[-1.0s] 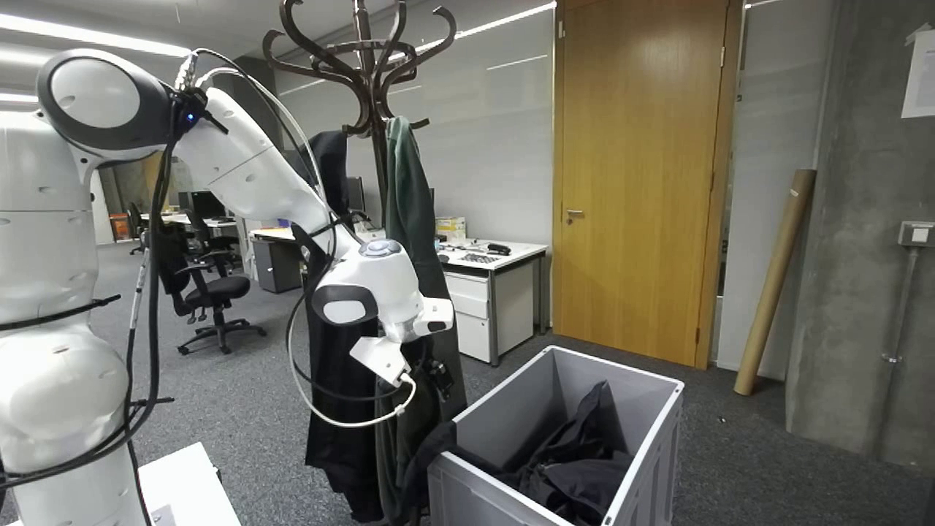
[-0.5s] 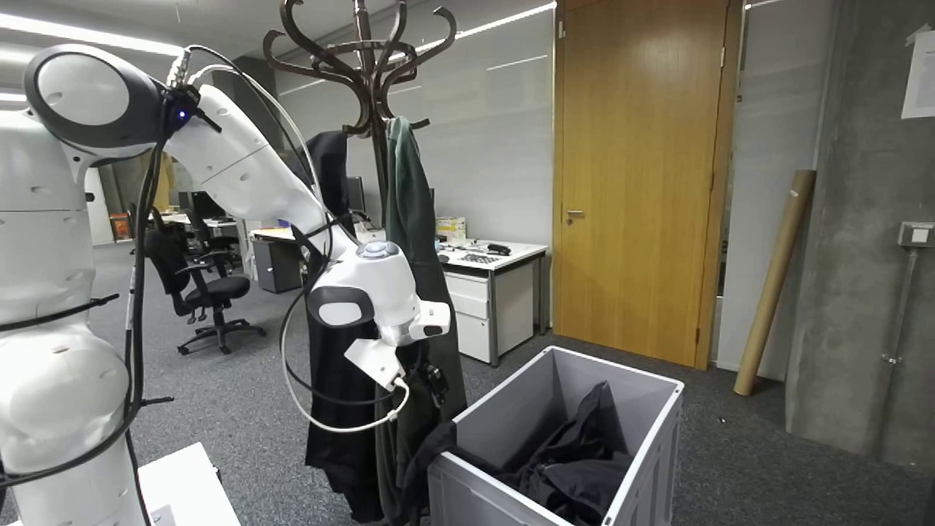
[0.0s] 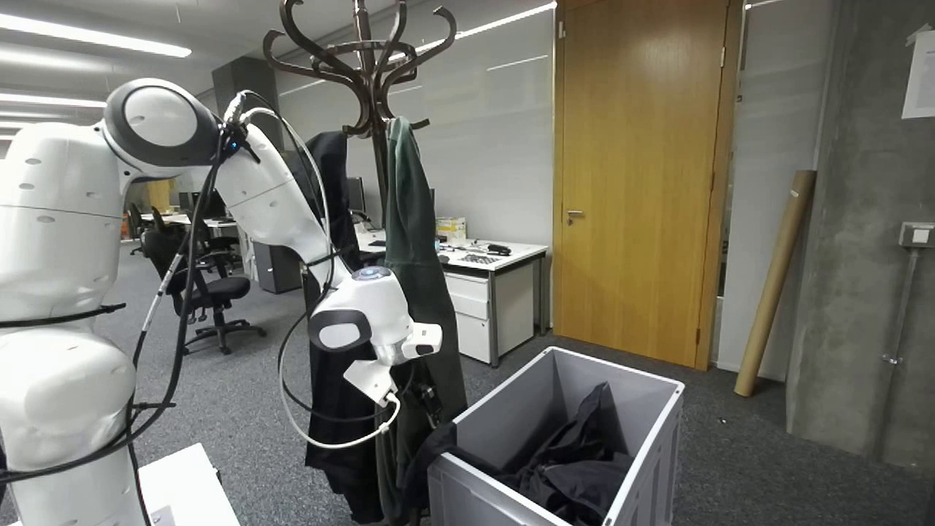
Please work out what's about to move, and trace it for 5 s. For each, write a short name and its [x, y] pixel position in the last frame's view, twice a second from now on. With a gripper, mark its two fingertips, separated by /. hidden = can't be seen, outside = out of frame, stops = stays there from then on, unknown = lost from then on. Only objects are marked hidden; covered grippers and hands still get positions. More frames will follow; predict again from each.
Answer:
gripper: [437, 422]/[413, 406] [439, 440]/[415, 427] [447, 442]/[421, 432] [450, 443]/[423, 435] [452, 439]/[425, 429] [447, 436]/[418, 427] [451, 438]/[418, 433] [448, 437]/[419, 434] [436, 437]/[426, 437] [436, 427]/[435, 427] [456, 408]/[456, 408]

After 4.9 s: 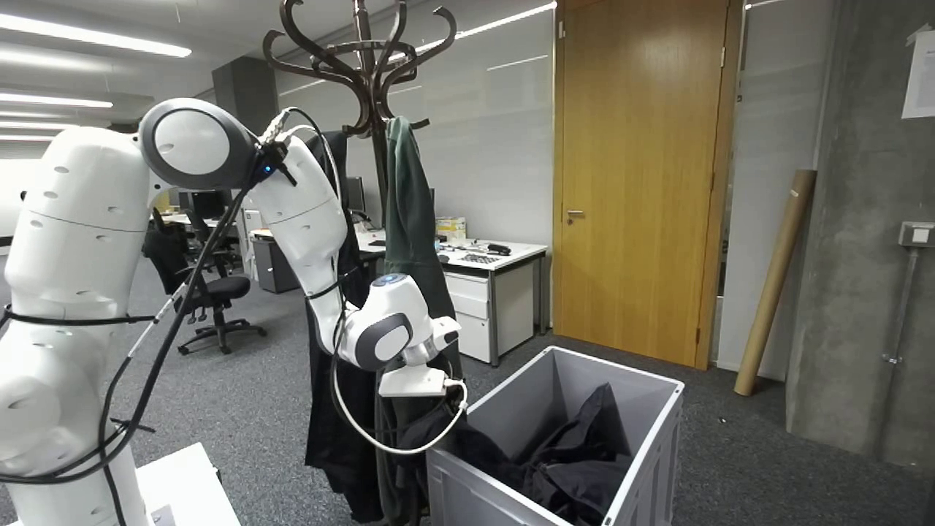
black garment: [549, 465] [549, 456] [556, 457] [562, 461] [569, 466] stops
gripper: [452, 411]/[451, 411] [493, 387]/[493, 387] [522, 379]/[517, 380] [525, 373]/[500, 376] [494, 371]/[462, 374] [472, 377]/[439, 380] [454, 383]/[420, 383] [424, 385]/[393, 377] [413, 351]/[383, 343] stops

